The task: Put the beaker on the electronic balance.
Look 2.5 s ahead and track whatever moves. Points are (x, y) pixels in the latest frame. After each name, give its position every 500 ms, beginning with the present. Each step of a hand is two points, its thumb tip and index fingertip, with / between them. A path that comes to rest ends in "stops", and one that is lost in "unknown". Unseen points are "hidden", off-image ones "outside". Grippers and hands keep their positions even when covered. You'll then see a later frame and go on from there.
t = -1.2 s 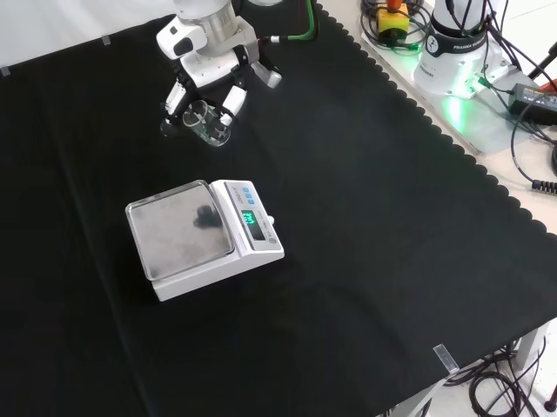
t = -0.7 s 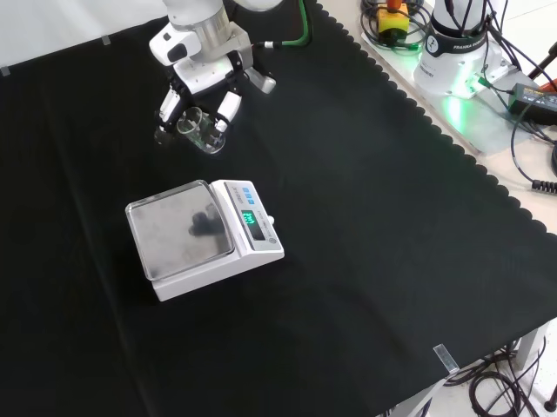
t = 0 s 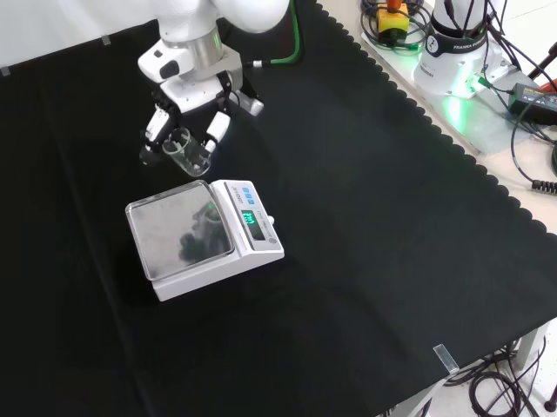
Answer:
clear glass beaker: (186, 152) (175, 182) (176, 208) (178, 220) (175, 222) (170, 220)
white robot hand: (198, 162)/(149, 159) (187, 189)/(137, 192) (190, 217)/(140, 219) (193, 229)/(143, 232) (198, 228)/(142, 230) (206, 212)/(135, 207)

